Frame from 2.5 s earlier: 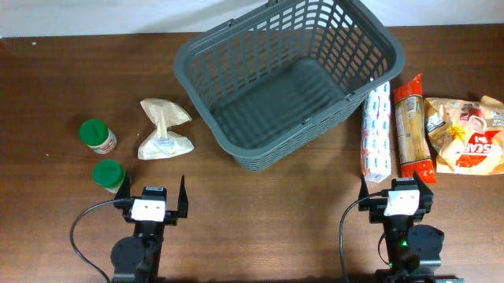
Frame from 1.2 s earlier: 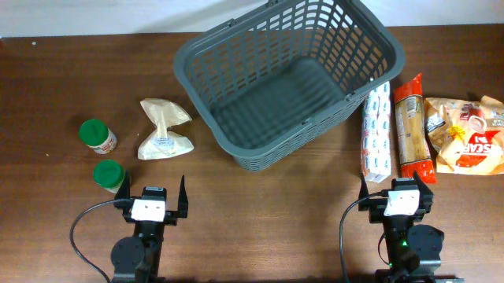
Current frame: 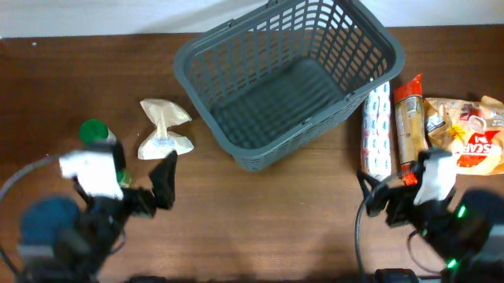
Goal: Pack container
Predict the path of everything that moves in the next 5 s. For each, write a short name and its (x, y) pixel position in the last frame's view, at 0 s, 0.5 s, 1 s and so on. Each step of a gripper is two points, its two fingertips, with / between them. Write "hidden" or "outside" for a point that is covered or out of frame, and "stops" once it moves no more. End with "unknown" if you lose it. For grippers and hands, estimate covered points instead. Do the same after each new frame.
grey plastic basket: (289, 81) (289, 81) (289, 81) (289, 81) (286, 76) (287, 71) (293, 70) (296, 71) (296, 71) (283, 71) (276, 70)
left gripper: (119, 141)/(174, 152) (133, 128)/(185, 126) (194, 145)/(220, 161) (284, 138)/(301, 154) (294, 116)/(307, 129) (275, 102)/(286, 113) (242, 109)/(255, 122) (196, 125)/(207, 140) (134, 134)/(140, 141) (126, 139)/(131, 145) (129, 141)/(134, 145)
right gripper: (359, 173)/(409, 166) (380, 113)/(400, 106) (384, 74)/(391, 69) (374, 65)/(378, 60) (369, 72)/(372, 67) (368, 80)/(371, 75) (377, 74)/(381, 69) (392, 61)/(396, 57) (403, 65)/(407, 61) (389, 64)/(392, 60) (383, 61)/(387, 57)

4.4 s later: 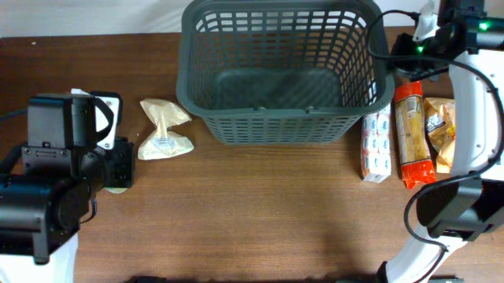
tan and red Nescafe bag: (468, 136) (468, 136) (468, 136) (468, 136) (468, 136) (469, 134) (470, 132) (470, 133) (472, 79) (389, 41) (300, 44)
left gripper: (126, 139)/(131, 145) (126, 141)/(131, 145) (140, 141)/(146, 145) (140, 139)/(147, 142) stops
right gripper: (391, 64)/(394, 61) (381, 61)/(384, 57) (390, 61)/(396, 55) (407, 80)/(419, 80) (424, 99)/(443, 105) (436, 118)/(459, 126) (448, 122)/(461, 128) (452, 123)/(461, 128) (466, 81)/(474, 86) (395, 47)/(402, 53) (302, 47)/(309, 53)

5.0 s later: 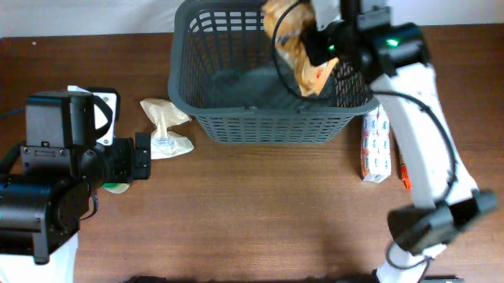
tan and red Nescafe bag: (300, 44) (298, 61) (302, 76) (296, 95) (291, 99) stops
spaghetti pack with red ends: (413, 131) (413, 131) (413, 131) (413, 131) (413, 131) (413, 131) (413, 131) (413, 130) (429, 105) (383, 38) (307, 41)
right gripper: (302, 47)/(309, 53) (298, 74)/(306, 80) (299, 88)/(308, 94) (296, 82)/(319, 92) (334, 39)/(353, 59) (455, 46)/(478, 69) (413, 102)/(439, 115) (404, 128)/(421, 133) (419, 101)/(437, 107) (378, 35)/(390, 52) (316, 41)/(315, 56)

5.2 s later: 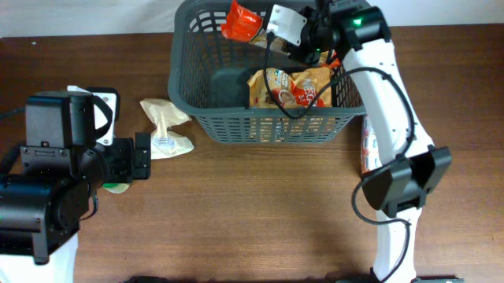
spaghetti pack with red ends: (282, 42) (278, 53) (279, 64) stops
long tissue multipack: (376, 131) (376, 131) (376, 131) (376, 131) (376, 131) (374, 131) (404, 100) (414, 40) (306, 50) (274, 71) (269, 81)
right gripper: (295, 42)/(290, 57) (292, 41)/(291, 56) (299, 21)/(309, 40) (430, 19)/(441, 38) (411, 66)/(430, 87) (368, 109)/(395, 118) (394, 84)/(422, 89) (409, 20)/(423, 32) (305, 37)/(292, 56) (276, 60)/(267, 83) (289, 60)/(286, 82)

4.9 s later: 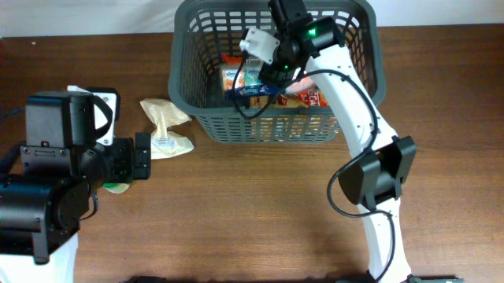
long tissue multipack: (271, 82) (259, 77) stops
cream plastic pouch: (165, 130) (165, 130) (165, 130) (165, 130) (165, 130) (165, 130) (165, 130) (164, 132) (157, 122) (146, 66) (204, 67)
left gripper: (140, 135)/(147, 138) (140, 135)/(147, 138) (140, 136)/(147, 139) (135, 134)/(145, 135) (125, 116)/(146, 110) (123, 86)/(143, 85) (148, 112)/(169, 113) (153, 126)/(174, 127) (151, 117)/(159, 117) (139, 60)/(148, 61) (194, 68)/(201, 71)
right gripper: (275, 68)/(269, 91) (381, 9)/(394, 24) outside (464, 73)/(501, 97) stops

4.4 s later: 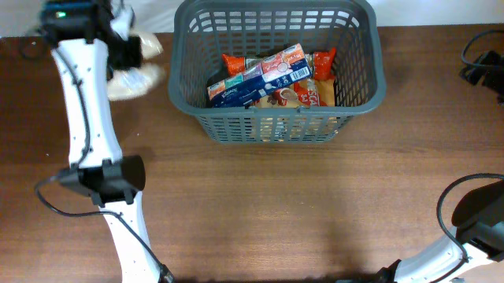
cream plastic pouch: (135, 65) (193, 67) (251, 69) (309, 71) (306, 82) (304, 94) stops
left gripper: (128, 58)/(137, 59) (183, 66)/(190, 69) (238, 74)/(243, 78) (293, 82)/(296, 88) (293, 82)/(303, 92) (293, 82)/(310, 96) (209, 88)/(227, 97) (126, 94)/(143, 98) (82, 108)/(101, 108) (87, 126)/(112, 124) (87, 134)/(111, 131)

